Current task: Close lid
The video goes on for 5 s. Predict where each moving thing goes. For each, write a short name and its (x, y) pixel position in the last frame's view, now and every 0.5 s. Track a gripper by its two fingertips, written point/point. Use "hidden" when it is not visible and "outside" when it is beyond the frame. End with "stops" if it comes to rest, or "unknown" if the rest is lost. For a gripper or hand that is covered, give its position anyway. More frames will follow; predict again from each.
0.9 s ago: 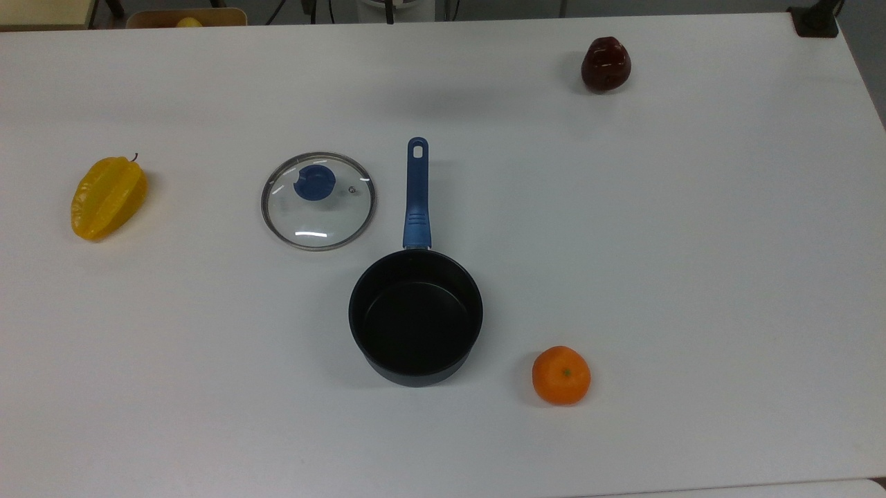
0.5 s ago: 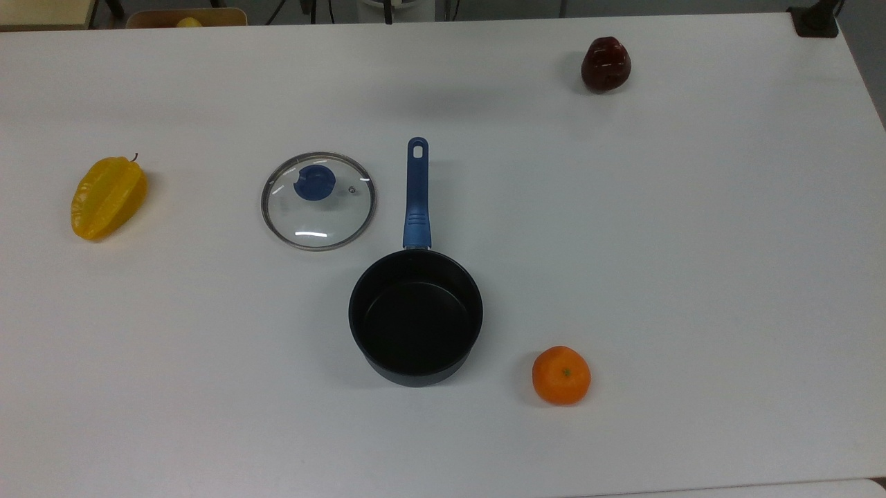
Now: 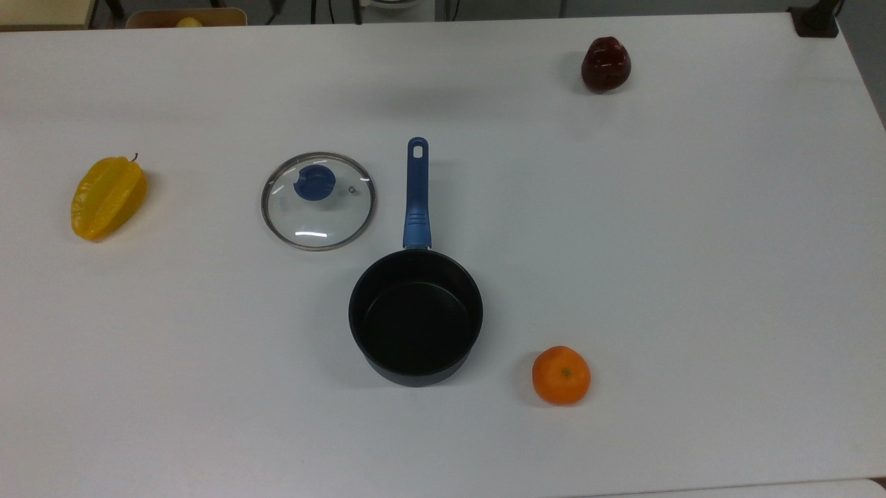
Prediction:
glass lid with blue knob: (318, 201) (318, 201) (319, 201) (319, 201) (321, 202) (297, 206) (274, 188) (345, 228) (386, 281) (409, 306) (417, 307)
gripper: (279, 12)/(353, 21) (252, 84)/(316, 92) (270, 139)/(329, 146) (292, 176)/(350, 181) (301, 183)/(342, 188) (284, 185)/(320, 192) (250, 165)/(291, 174) (321, 203)/(369, 207) (366, 268)/(414, 267) (381, 287)/(427, 285) (395, 289)/(441, 285)

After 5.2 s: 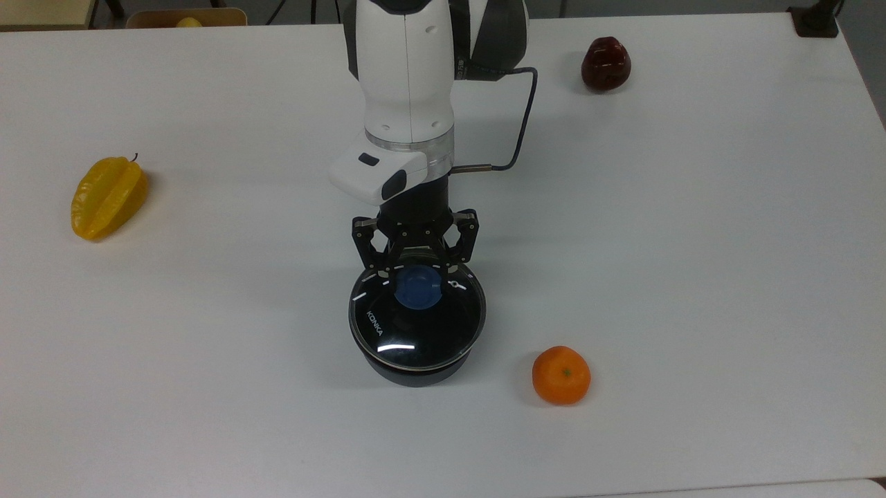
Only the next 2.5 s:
gripper: (395, 289)/(441, 286) (395, 289)/(441, 286) (386, 289)/(448, 285) (377, 282)/(447, 277) (351, 144)/(423, 142) (298, 12)/(373, 16)

